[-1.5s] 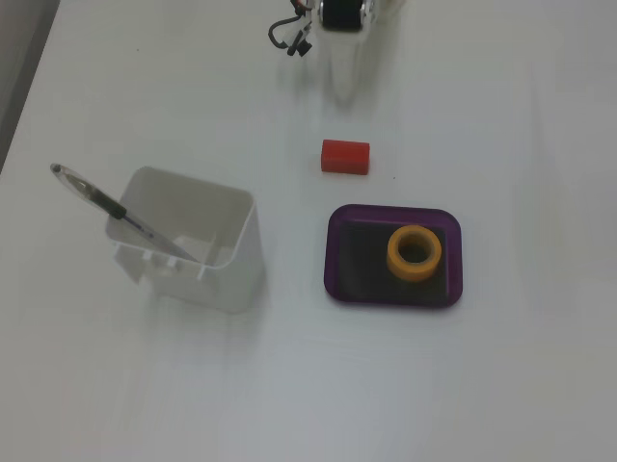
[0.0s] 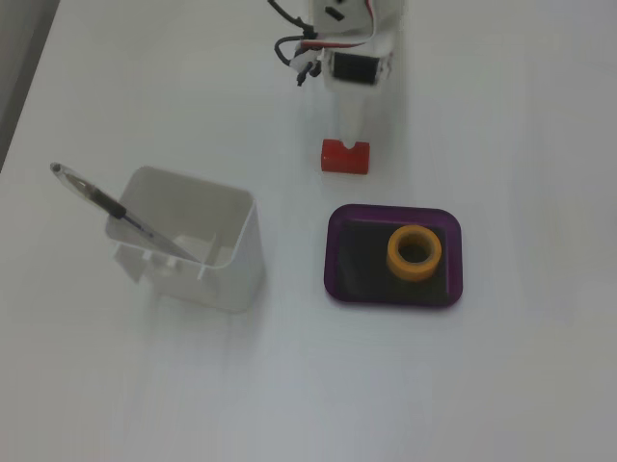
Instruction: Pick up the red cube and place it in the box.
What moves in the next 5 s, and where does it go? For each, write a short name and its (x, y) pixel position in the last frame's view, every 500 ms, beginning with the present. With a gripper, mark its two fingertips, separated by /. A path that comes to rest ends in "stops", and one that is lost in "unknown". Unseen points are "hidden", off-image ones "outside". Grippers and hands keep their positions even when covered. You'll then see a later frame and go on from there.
red block: (345, 157) (346, 154) (346, 151) (375, 130) (400, 151) (393, 199) (381, 224) (371, 241) (369, 233) stops
purple tray: (393, 256) (393, 256) (393, 256) (393, 256) (393, 256) (394, 260) (395, 266) (395, 268) (393, 262) stops
orange ring: (414, 253) (414, 253) (414, 253) (414, 253) (414, 253) (415, 257) (416, 264) (417, 268) (415, 263) stops
white robot gripper: (349, 147)/(351, 128) (350, 156)/(351, 135) (351, 166)/(352, 142) (384, 147)/(382, 125) (413, 167)/(410, 146) (406, 217)/(402, 194) (392, 242)/(390, 217) (380, 261)/(379, 234) (380, 199)/(378, 172) (386, 81)/(382, 55) (374, 97)/(373, 88)

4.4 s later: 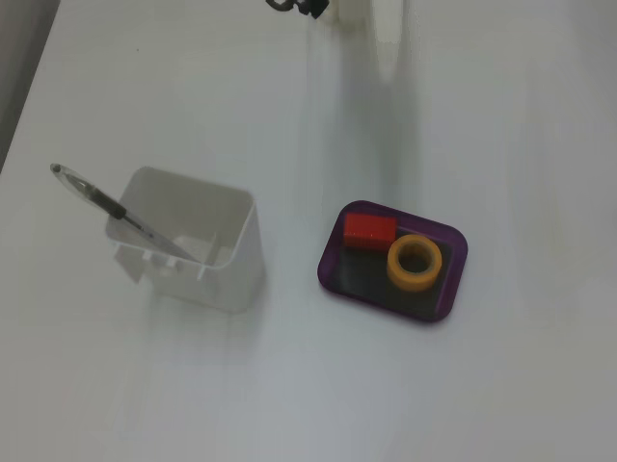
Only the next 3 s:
white robot gripper: (388, 79)/(384, 51) (376, 95)/(374, 83) (365, 113)/(365, 106) (367, 107)/(367, 103) stops

